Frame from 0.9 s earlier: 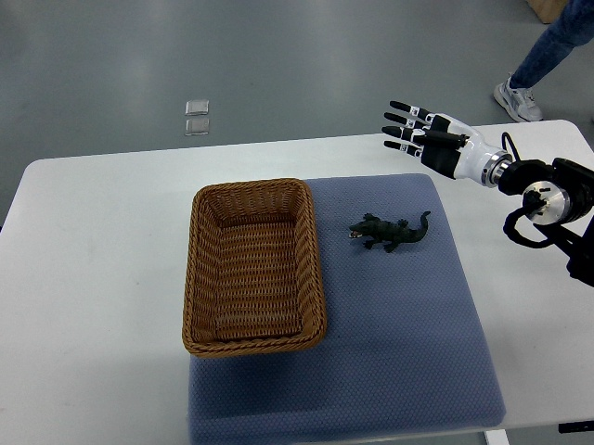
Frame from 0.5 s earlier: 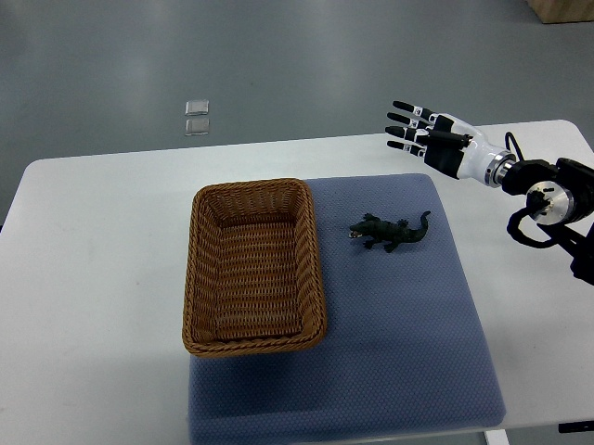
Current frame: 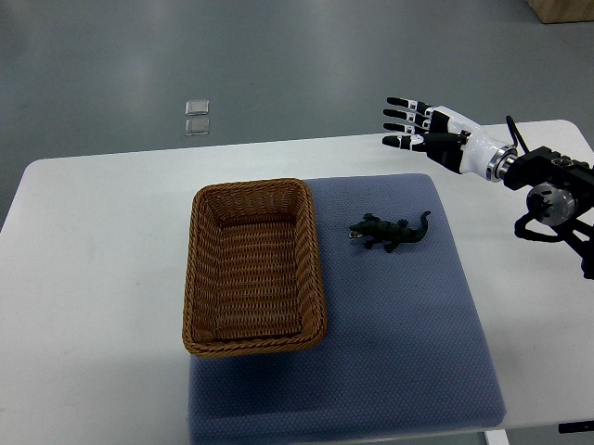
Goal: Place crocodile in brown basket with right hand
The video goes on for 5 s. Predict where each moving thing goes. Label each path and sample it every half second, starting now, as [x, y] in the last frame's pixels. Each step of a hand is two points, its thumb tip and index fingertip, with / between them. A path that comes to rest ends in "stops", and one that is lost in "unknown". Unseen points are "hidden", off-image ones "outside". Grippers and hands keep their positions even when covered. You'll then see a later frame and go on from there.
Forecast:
dark green toy crocodile: [390, 232] [390, 232] [390, 232] [390, 232] [390, 232] [390, 232] [390, 233] [391, 236] [389, 232] [389, 215] [334, 225]
white and black robot hand: [394, 142]/[387, 100] [387, 175]/[380, 119] [407, 200]/[376, 142] [409, 226]/[367, 175] [395, 238]/[348, 189] [385, 248]/[345, 199] [384, 246]/[348, 211] [382, 242]/[353, 223] [380, 236]/[355, 220] [381, 220]/[355, 203] [328, 230]/[297, 215]

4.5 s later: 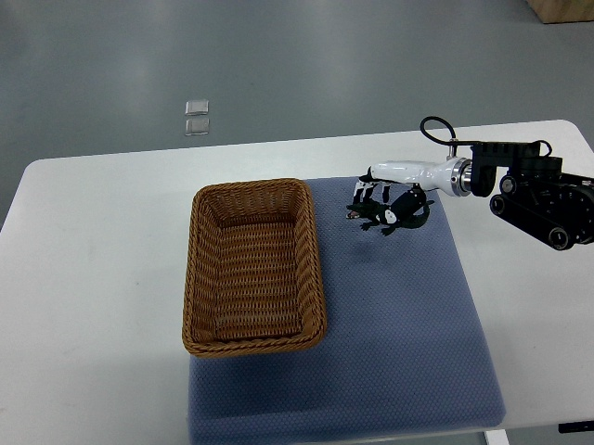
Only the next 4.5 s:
dark green toy crocodile: [389, 215] [334, 225] [280, 235] [249, 243] [253, 259] [253, 278] stops
white and black robot hand: [381, 220]/[355, 203] [328, 230]/[297, 215] [275, 241]/[240, 228] [245, 250]/[209, 238] [243, 252]/[195, 224] [261, 222]/[208, 172] [331, 151]/[311, 111] [399, 132]/[381, 105] [416, 135]/[395, 110] [418, 147]/[396, 123]

